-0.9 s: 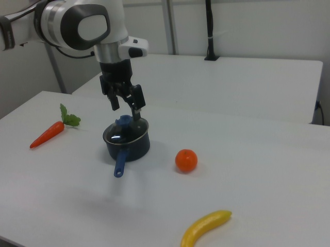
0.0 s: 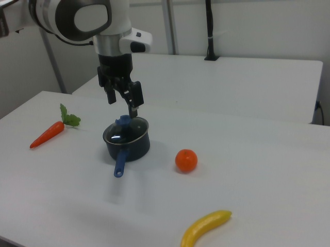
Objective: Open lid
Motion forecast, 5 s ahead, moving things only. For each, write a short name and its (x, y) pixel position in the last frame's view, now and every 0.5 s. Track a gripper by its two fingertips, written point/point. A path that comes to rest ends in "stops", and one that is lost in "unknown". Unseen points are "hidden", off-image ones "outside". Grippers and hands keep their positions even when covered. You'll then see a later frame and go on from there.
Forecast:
glass lid with blue knob: (126, 130) (126, 130) (126, 130) (126, 130) (126, 130) (126, 130) (126, 124) (129, 121) (144, 144) (151, 160) (154, 175)
gripper: (134, 116)/(115, 104) (130, 120)/(111, 107) (136, 116)/(120, 105) (134, 121)/(120, 110) (129, 124)/(114, 114) (129, 124)/(119, 119) (129, 121)/(119, 115) (132, 113)/(122, 107) (151, 136)/(139, 128) (163, 159)/(151, 151) (165, 175)/(153, 167)

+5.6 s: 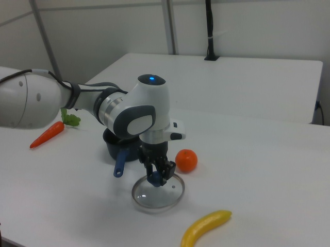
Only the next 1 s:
gripper: (164, 184)/(151, 176) (164, 185)/(151, 177) (167, 192)/(147, 181)

